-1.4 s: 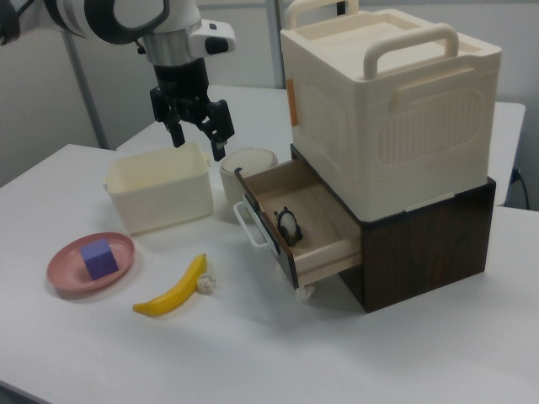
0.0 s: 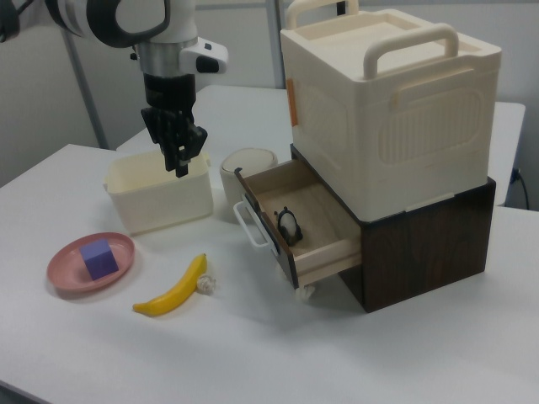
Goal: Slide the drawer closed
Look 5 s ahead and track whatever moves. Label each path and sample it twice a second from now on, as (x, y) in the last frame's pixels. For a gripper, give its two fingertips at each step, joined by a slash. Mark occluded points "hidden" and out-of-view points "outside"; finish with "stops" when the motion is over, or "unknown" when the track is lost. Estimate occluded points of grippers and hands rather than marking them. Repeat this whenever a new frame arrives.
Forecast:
wooden drawer with white handle: (307, 217) (307, 217) (307, 217) (308, 217) (316, 213) (324, 210) (334, 207) (344, 203) (352, 199) (359, 197) (366, 194)
small black alarm clock: (288, 226) (288, 226) (288, 226) (290, 226) (298, 223) (307, 220) (316, 216) (325, 213) hidden hidden hidden
gripper: (185, 177)/(174, 170) (174, 195)/(174, 195) (197, 210)/(197, 209) (221, 239)/(221, 239) (241, 243)/(241, 243) (261, 242)/(261, 242) (278, 238)/(278, 238) (289, 236)/(289, 236) (294, 234)/(295, 234) (314, 226)/(314, 226) (315, 225)/(315, 225)

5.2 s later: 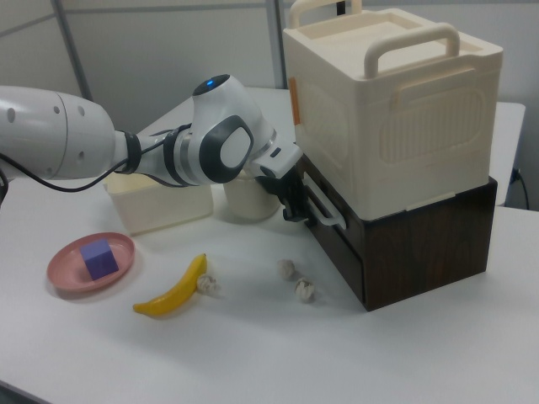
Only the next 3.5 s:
gripper: (315, 225)/(315, 225) (303, 232)/(303, 232) (259, 209)/(259, 209) (213, 180)/(213, 180) (208, 154)/(208, 154) (203, 153)/(203, 153) (212, 156)/(196, 149) (219, 157)/(185, 145)

